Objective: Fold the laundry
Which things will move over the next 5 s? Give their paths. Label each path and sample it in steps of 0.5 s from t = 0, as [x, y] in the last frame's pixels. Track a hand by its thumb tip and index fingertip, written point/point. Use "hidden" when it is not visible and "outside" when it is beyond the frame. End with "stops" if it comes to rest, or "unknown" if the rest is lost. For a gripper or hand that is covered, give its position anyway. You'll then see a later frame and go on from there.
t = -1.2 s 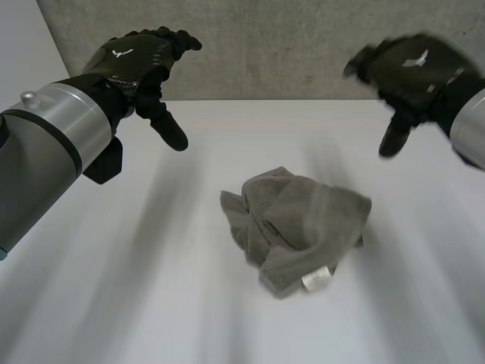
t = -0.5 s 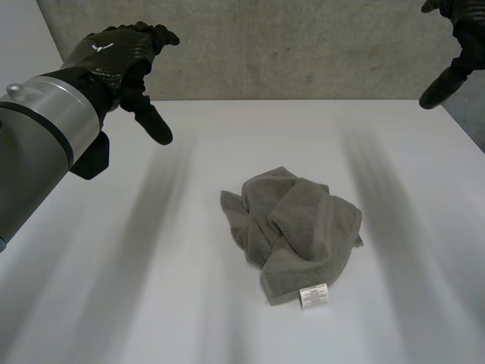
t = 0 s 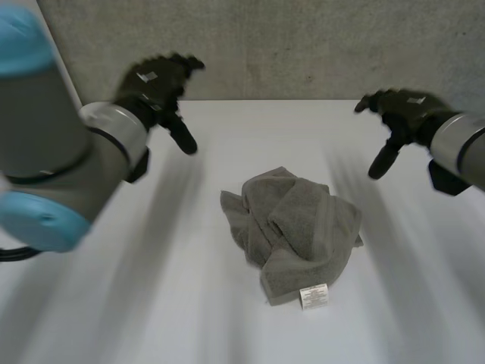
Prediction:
gray towel: [293, 231] [279, 155] [258, 44] [257, 197] [261, 264] [266, 270] [269, 246] [267, 209] [258, 205] [250, 201] [240, 200]
left robot hand: [191, 149]/[202, 66] [203, 139]/[212, 87] [174, 64]/[176, 36] [147, 213]/[154, 188] [149, 252]/[164, 205] [169, 239]/[190, 181] [184, 227]/[203, 192] [177, 193]/[191, 167] [148, 196]/[159, 173] [119, 198]/[128, 178] [103, 199]/[110, 181]
right robot hand: [374, 174]/[357, 110] [346, 133]/[333, 95] [351, 23]/[343, 11] [334, 220]/[322, 209] [337, 261]/[311, 225] [328, 230]/[300, 187] [302, 198]/[287, 182] [306, 144]/[291, 122] [312, 163]/[292, 132] [319, 181]/[293, 143] [316, 200]/[291, 166]

